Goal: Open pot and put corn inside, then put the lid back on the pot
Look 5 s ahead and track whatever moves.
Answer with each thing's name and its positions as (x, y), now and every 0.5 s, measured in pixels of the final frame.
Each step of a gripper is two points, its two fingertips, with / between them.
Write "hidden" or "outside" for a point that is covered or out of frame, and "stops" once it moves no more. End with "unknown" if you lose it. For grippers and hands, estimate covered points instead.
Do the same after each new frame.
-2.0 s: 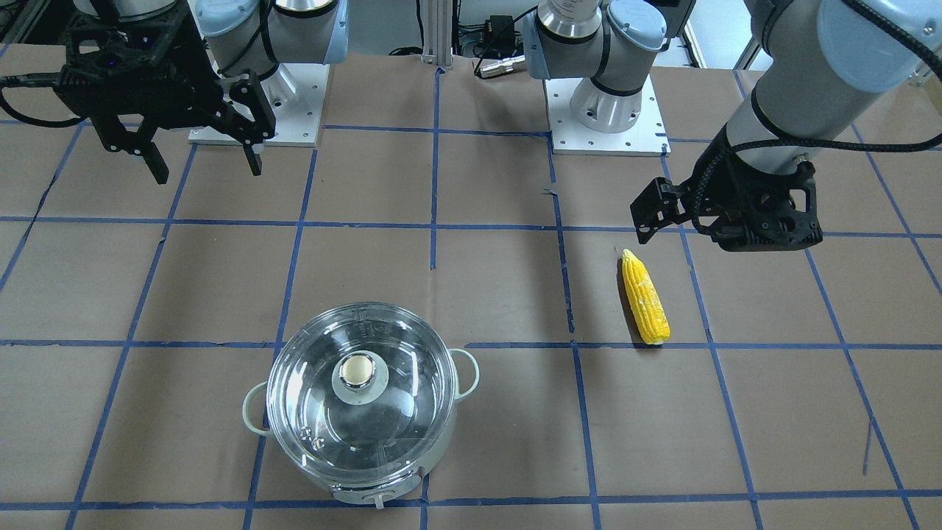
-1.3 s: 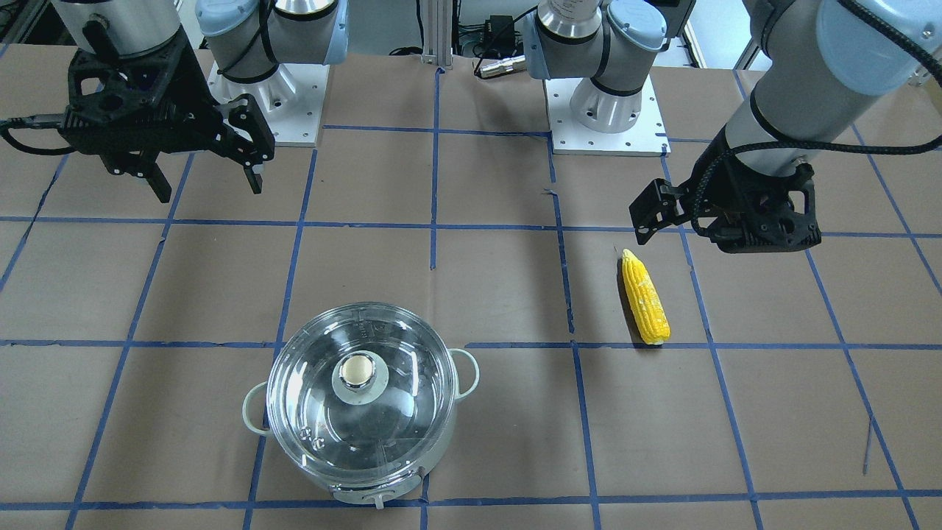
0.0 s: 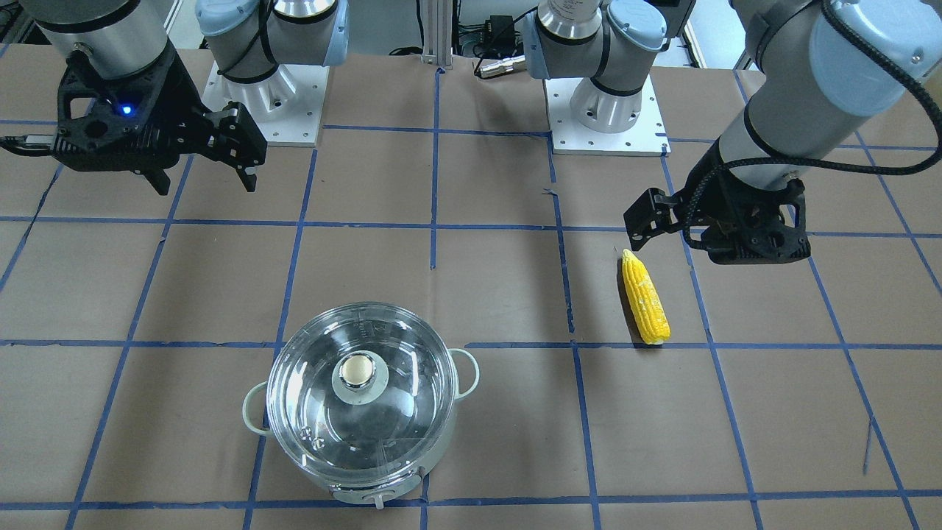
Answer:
glass pot lid: (361, 386) (361, 386) (361, 386) (361, 386) (361, 386) (361, 386) (361, 386) (361, 386) (358, 386) (346, 382) (271, 354)
robot's left gripper: (701, 242)/(636, 244) (701, 241)/(636, 243) (693, 241)/(630, 242) (672, 268)/(615, 265) (682, 278)/(629, 273) (688, 281)/(638, 277) (679, 293)/(632, 294) (676, 296)/(632, 299) (675, 306)/(631, 311) (673, 312)/(633, 318) (660, 314)/(641, 317)
robot's right gripper: (251, 191)/(172, 194) (278, 256)/(201, 256) (325, 315)/(250, 316) (377, 357)/(304, 358) (393, 373)/(325, 374) (390, 376)/(328, 379) (386, 376)/(331, 379) (384, 375)/(333, 378) (376, 376)/(339, 379) (372, 373)/(335, 376) (298, 354)/(254, 358)

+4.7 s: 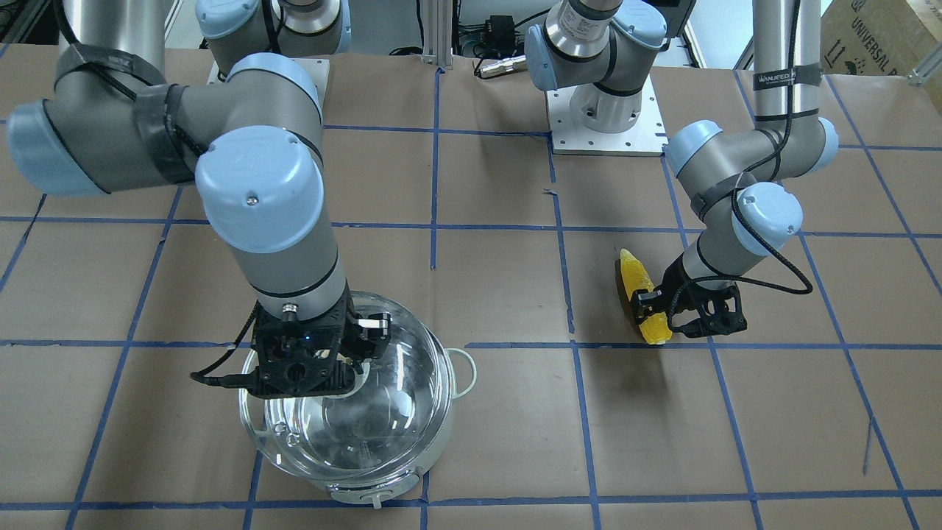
glass pot lid: (340, 380) (229, 338) (119, 297) (87, 284) (85, 281) (85, 280) (87, 280) (87, 280) (105, 286) (125, 293) (145, 300)
yellow corn cob: (645, 297) (637, 278) (629, 259) (578, 260) (510, 270) (454, 289) (414, 320) (402, 332) (387, 354) (370, 378) (353, 402)
robot's left gripper: (667, 313)/(634, 318) (663, 313)/(648, 315) (654, 281)/(640, 283) (596, 264)/(580, 266) (530, 282)/(513, 286) (467, 309)/(450, 314) (438, 340)/(421, 347) (426, 353)/(410, 360) (433, 349)/(393, 370) (458, 338)/(392, 357) (602, 293)/(531, 295)
robot's right gripper: (360, 368)/(321, 371) (234, 337)/(187, 343) (117, 279)/(66, 282) (98, 258)/(48, 259) (101, 259)/(52, 261) (103, 262)/(55, 264) (106, 260)/(57, 263) (106, 259)/(57, 262) (105, 259)/(57, 262) (104, 258)/(55, 261) (156, 278)/(107, 281)

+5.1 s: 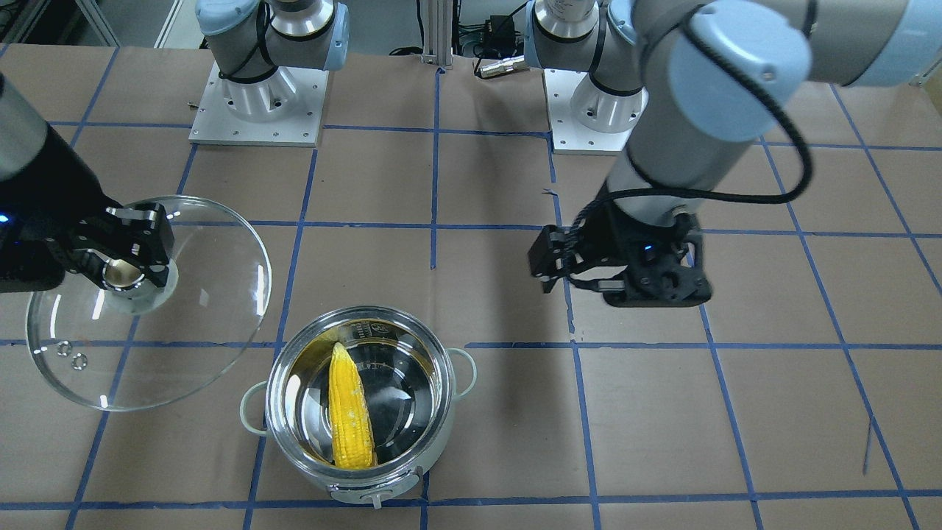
glass pot lid: (150, 302) (241, 328) (295, 351) (333, 367) (351, 368) (362, 370) (369, 373) (369, 374) (368, 375) (364, 378) (361, 382)
robot's left gripper: (637, 274)/(566, 275) (690, 225)/(624, 230) (706, 222)/(640, 229) (698, 215)/(635, 222) (694, 219)/(631, 226) (688, 219)/(626, 226) (686, 225)/(624, 232) stops
robot's right gripper: (176, 288)/(128, 291) (259, 310)/(214, 313) (319, 331)/(277, 333) (355, 348)/(316, 351) (375, 350)/(337, 354) (388, 353)/(350, 357) (393, 358)/(357, 363) (392, 361)/(355, 366) (388, 363)/(352, 367) (384, 365)/(347, 370) (378, 371)/(341, 376)

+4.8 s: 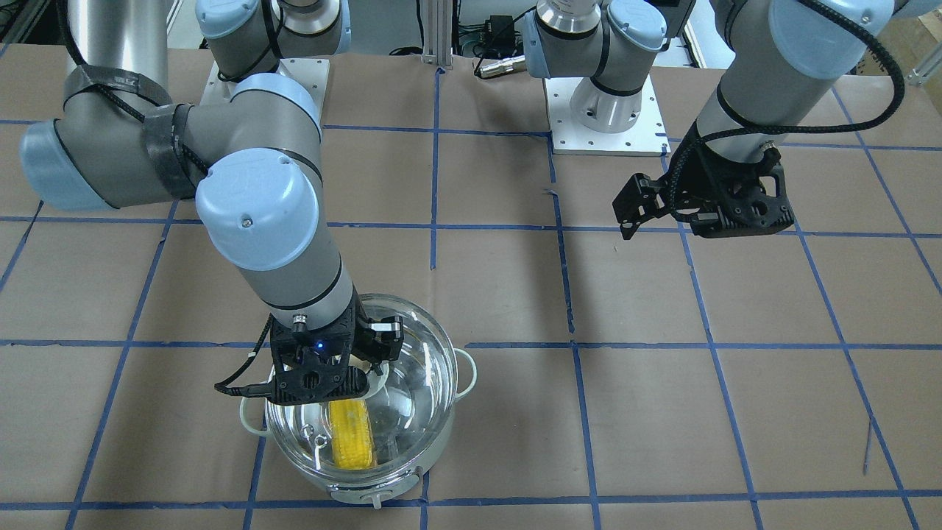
robot's right gripper: (380, 369)/(342, 373) (377, 374)/(340, 379) (377, 374)/(340, 379) (377, 374)/(340, 379) (379, 374)/(338, 379) (385, 371)/(326, 379) (319, 379)/(239, 387) (223, 306)/(135, 315) (227, 215)/(142, 223) (255, 156)/(180, 162) (257, 149)/(183, 154)

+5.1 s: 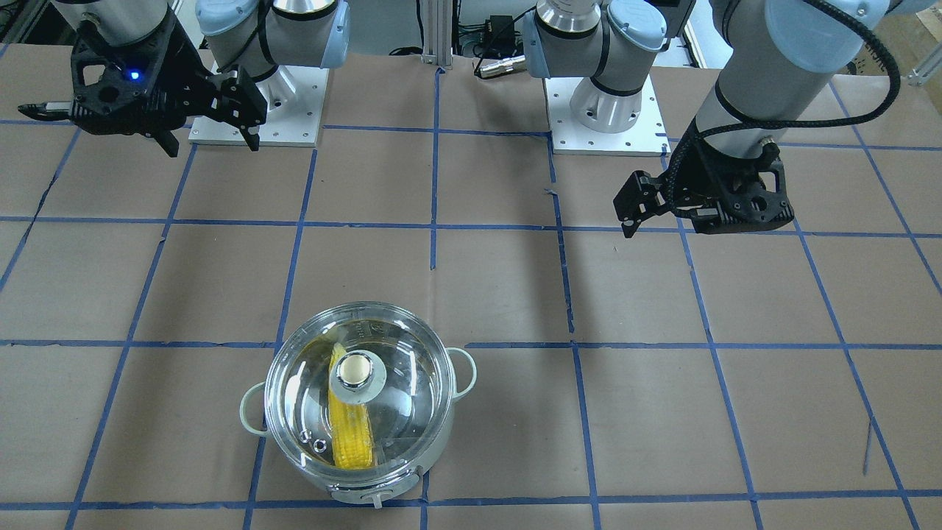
robot's right gripper: (254, 150)/(180, 155) (244, 173)/(168, 176) (245, 185)/(170, 188) stops

